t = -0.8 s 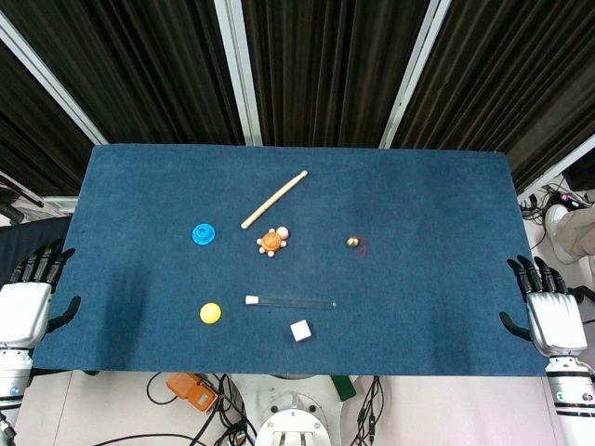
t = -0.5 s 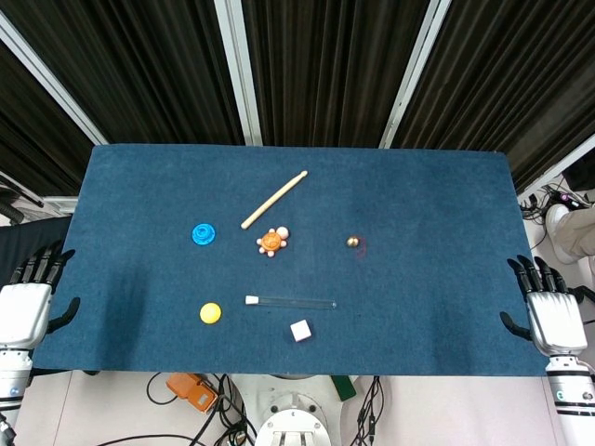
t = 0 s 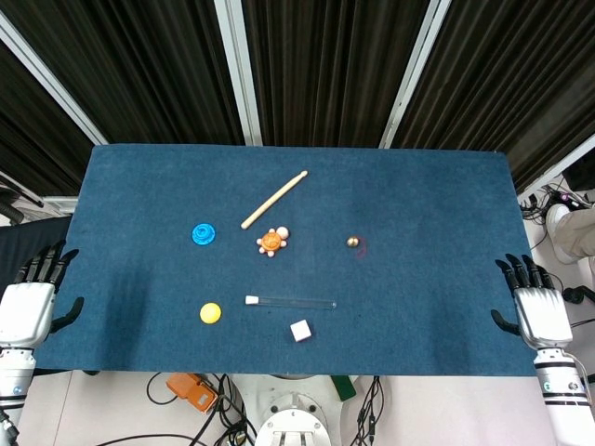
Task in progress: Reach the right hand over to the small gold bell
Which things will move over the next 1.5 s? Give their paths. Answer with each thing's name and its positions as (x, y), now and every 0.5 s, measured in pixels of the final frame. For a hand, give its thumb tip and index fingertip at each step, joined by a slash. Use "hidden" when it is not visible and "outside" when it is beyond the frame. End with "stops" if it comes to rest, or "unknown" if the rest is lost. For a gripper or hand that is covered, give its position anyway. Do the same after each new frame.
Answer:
right robot hand: (493, 311)/(496, 261) (423, 270)/(417, 235) (374, 252)/(366, 224) (357, 250)/(351, 230)

